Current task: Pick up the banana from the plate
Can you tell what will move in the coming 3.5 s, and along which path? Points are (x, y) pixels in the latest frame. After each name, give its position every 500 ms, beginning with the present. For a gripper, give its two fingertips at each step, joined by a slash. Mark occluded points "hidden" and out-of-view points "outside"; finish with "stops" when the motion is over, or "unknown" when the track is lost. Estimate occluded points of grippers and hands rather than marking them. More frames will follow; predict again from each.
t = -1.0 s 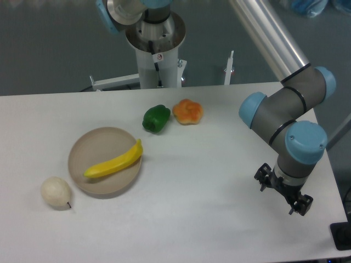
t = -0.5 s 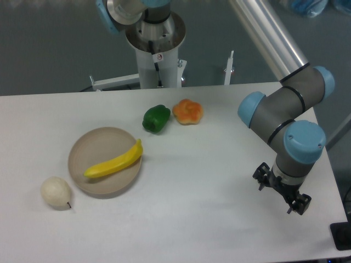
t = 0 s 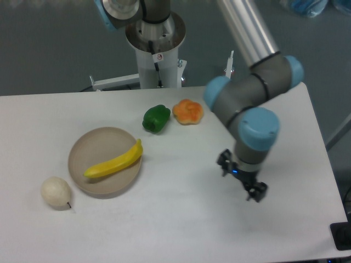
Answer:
yellow banana: (116, 163) (116, 163) (116, 163) (116, 163) (116, 163) (114, 173) (144, 187) (192, 196)
gripper: (252, 197)/(229, 175) (181, 187)/(160, 166) (146, 162)/(124, 145) (145, 155)/(124, 139) (144, 162)/(125, 148) (135, 158)/(133, 156) (161, 172)/(158, 171) (224, 180)/(222, 179)

